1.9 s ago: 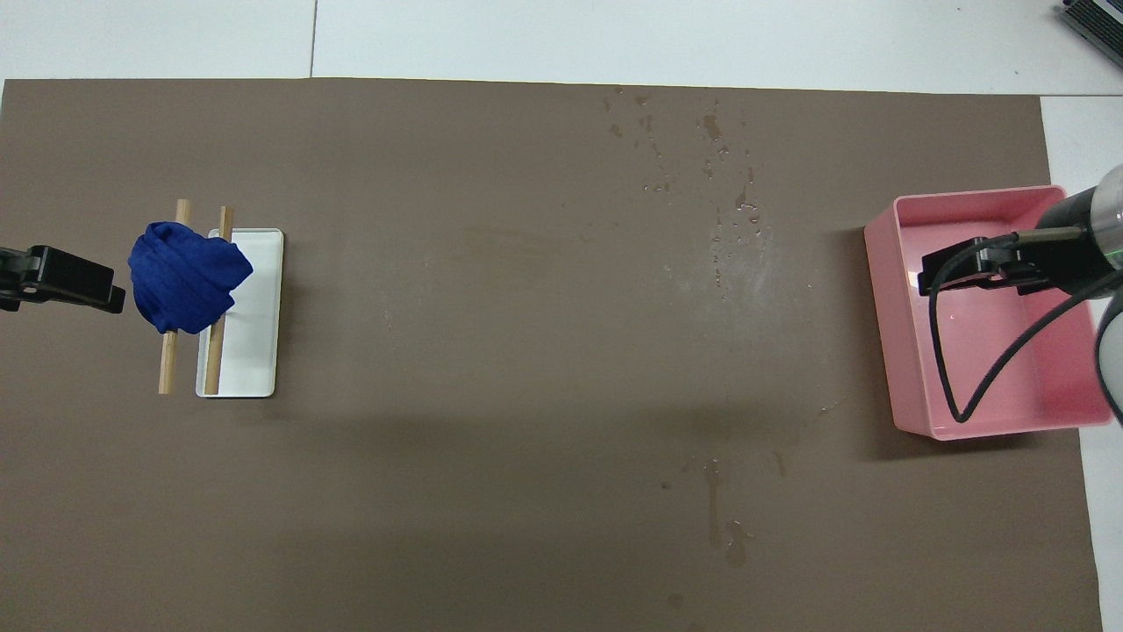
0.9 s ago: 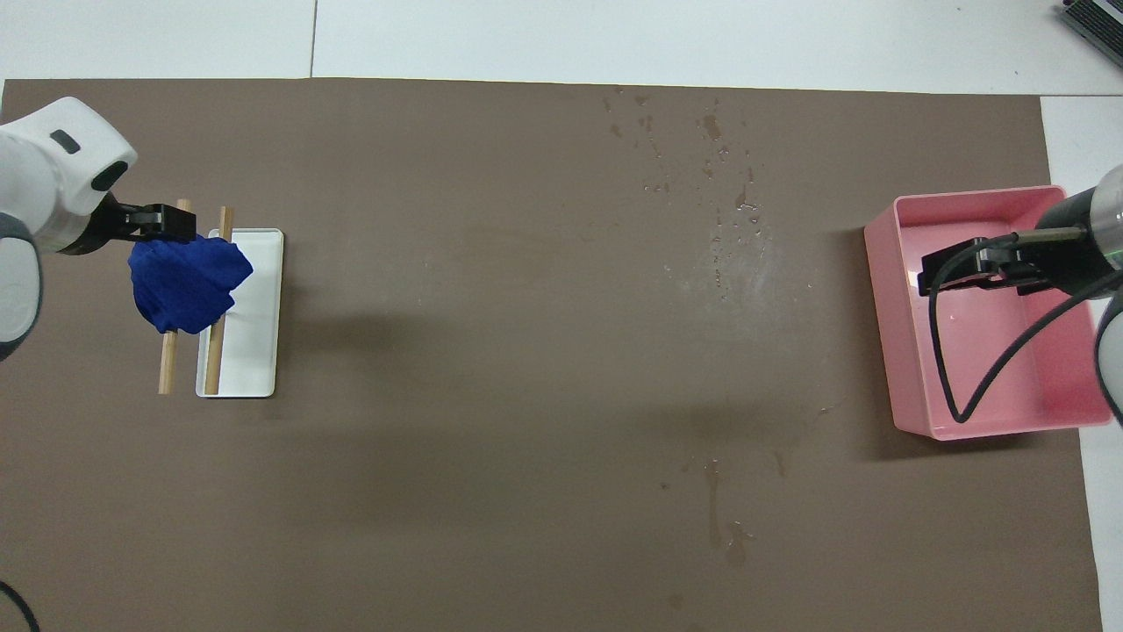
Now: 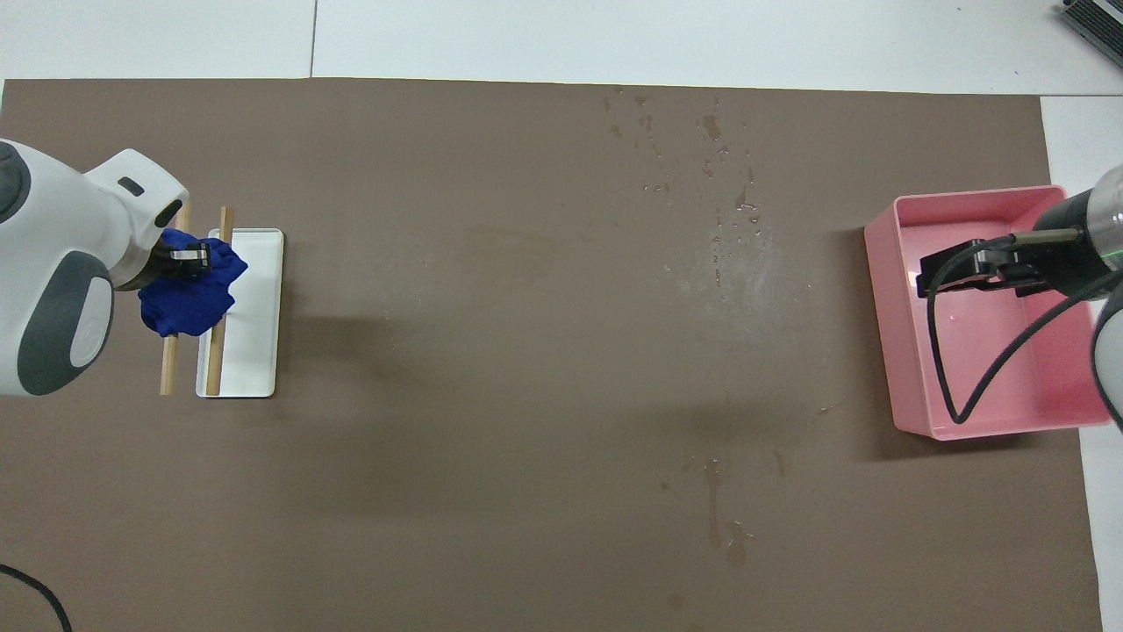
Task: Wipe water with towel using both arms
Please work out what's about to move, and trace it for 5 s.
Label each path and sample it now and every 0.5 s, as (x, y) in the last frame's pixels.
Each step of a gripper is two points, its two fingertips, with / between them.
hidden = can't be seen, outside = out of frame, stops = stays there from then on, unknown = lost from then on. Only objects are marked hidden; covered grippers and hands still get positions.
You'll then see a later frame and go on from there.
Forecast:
blue towel: (190, 283) (181, 286) (210, 284) (339, 273) (497, 257) (569, 254) (582, 274) (574, 281) (574, 281) (574, 303) (607, 341)
robot's left gripper: (191, 270)/(145, 275) (173, 277)/(148, 281) (230, 253)/(217, 269) (342, 249)/(337, 271) (478, 229)/(479, 253) (545, 238)/(548, 262) (562, 264)/(563, 288) (558, 272)/(560, 297) (559, 271)/(560, 296) (534, 236)/(534, 322) (396, 191)/(370, 281)
robot's right gripper: (1015, 285)/(923, 286) (1012, 287)/(921, 288) (982, 296)/(895, 289) (850, 330)/(775, 288) (712, 297)/(680, 207) (631, 294)/(627, 194) (596, 308)/(590, 213) (586, 287)/(583, 234) (584, 272)/(582, 249) (582, 274)/(580, 256) (612, 319)/(603, 306)

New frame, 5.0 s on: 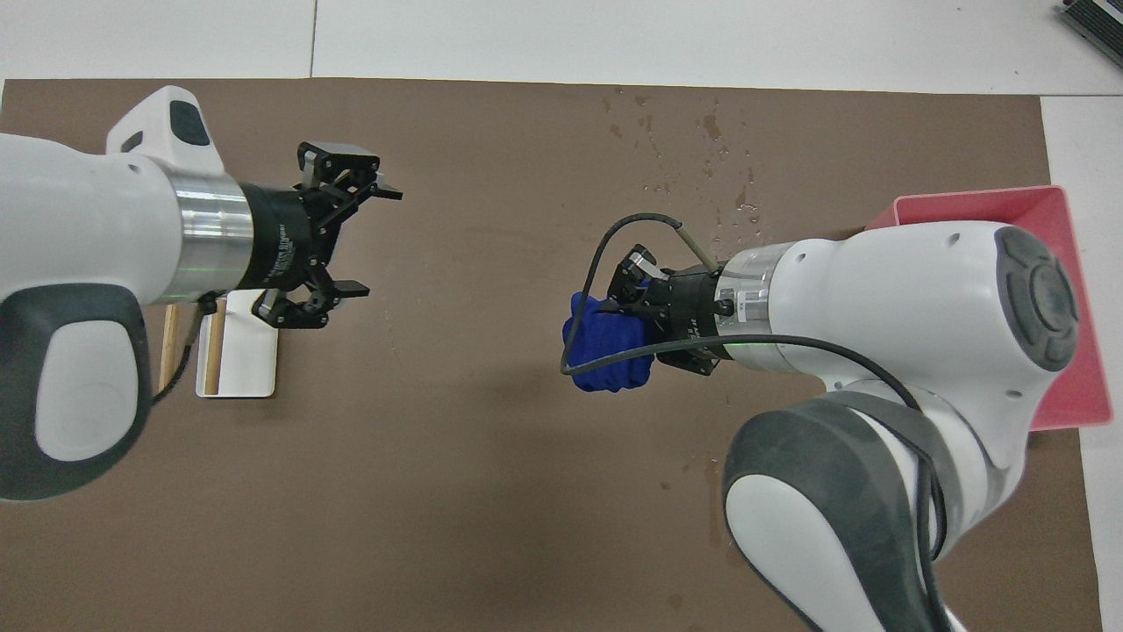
blue towel: (609, 342) (685, 337) (743, 351) (758, 368) (766, 391) (762, 406) (719, 431) (666, 460) (677, 467) (770, 449) (824, 439)
robot's left gripper: (390, 191)/(363, 280) (296, 248)/(214, 290) (222, 292)/(126, 296) (180, 293)/(84, 298) (163, 303)/(66, 306) (169, 307)/(71, 307) (161, 311)/(61, 310) stops
robot's right gripper: (615, 320)/(605, 307) (719, 313)/(707, 307) (747, 341)/(733, 341) (750, 362)/(737, 363) (777, 395)/(765, 395) (762, 415)/(750, 412) (721, 423)/(711, 417) (648, 467)/(637, 460) (681, 470)/(670, 465) (802, 432)/(791, 430) (833, 436)/(821, 434)

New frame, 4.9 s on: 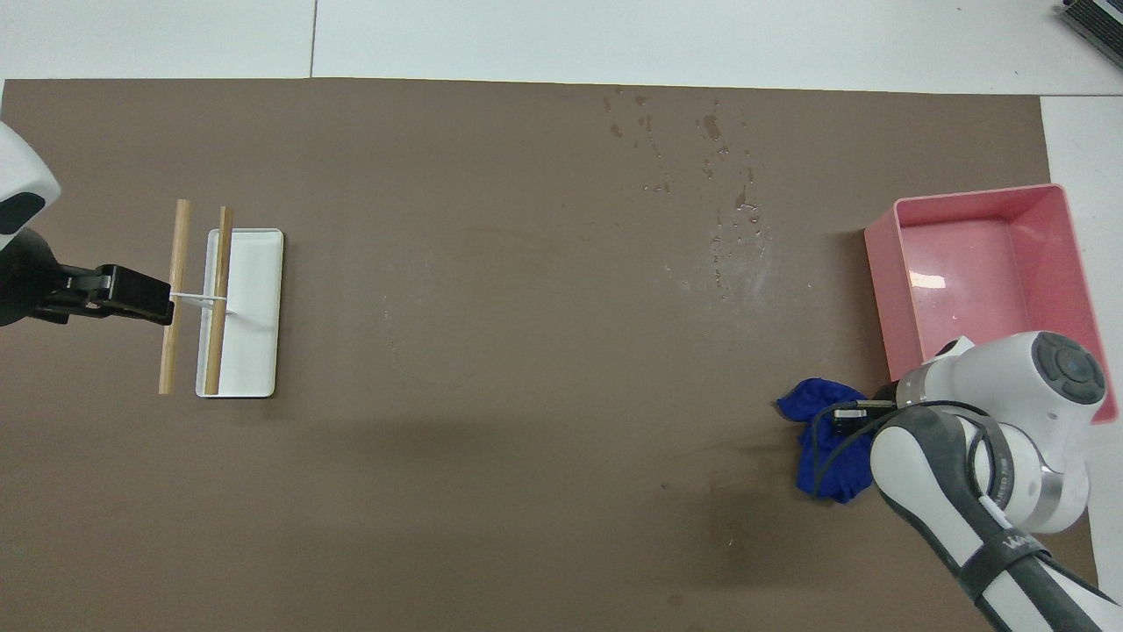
blue towel: (833, 437) (752, 453) (666, 469) (649, 469) (662, 469) (702, 472) (735, 473) (769, 460) (822, 427) (835, 399) (844, 382)
robot's right gripper: (839, 434)/(827, 432) (735, 455)/(724, 449) (629, 455)/(621, 446) (625, 458)/(617, 449) (669, 468)/(658, 463) (720, 476)/(708, 474) (759, 466)/(746, 466) (808, 448)/(795, 450) (850, 420)/(838, 423) (860, 392)/(847, 396) (868, 378)/(855, 382)

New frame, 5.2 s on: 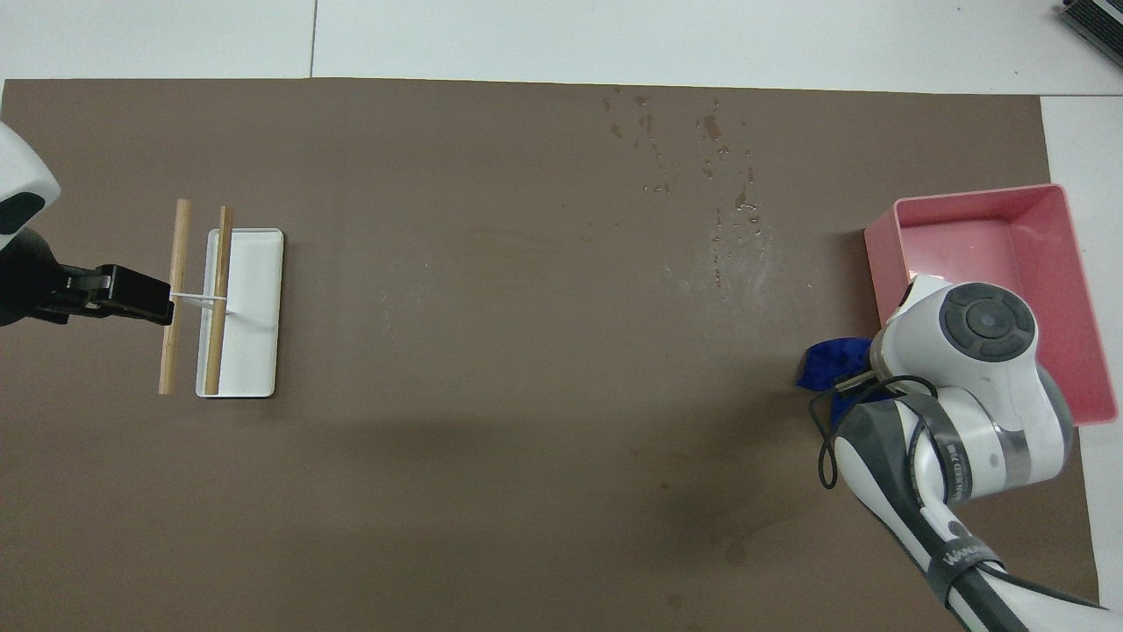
blue towel: (848, 379) (881, 358) (920, 342) (1017, 331) (1023, 309) (979, 298) (956, 304) stops
robot's right gripper: (877, 377)/(865, 382) (897, 359)/(884, 364) (938, 340)/(924, 345) (1037, 322)/(1022, 329) (1051, 301)/(1037, 308) (1022, 283)/(995, 298) (1047, 260)/(977, 290) outside/(1054, 301) (1121, 323)/(1018, 331) (1075, 317)/(981, 309) (1059, 303)/(970, 296)

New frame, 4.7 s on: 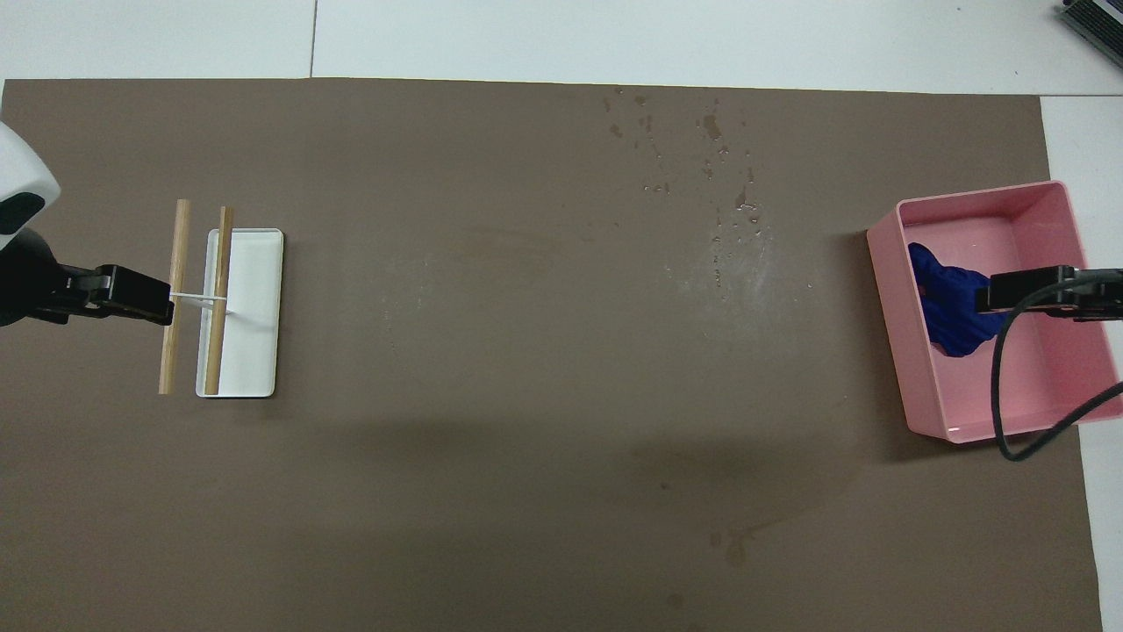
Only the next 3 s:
robot's right gripper: (1073, 307)/(980, 299) (1044, 302)/(955, 297) (1048, 302)/(960, 297) (1060, 298)/(971, 292) (1090, 280)/(995, 275) stops

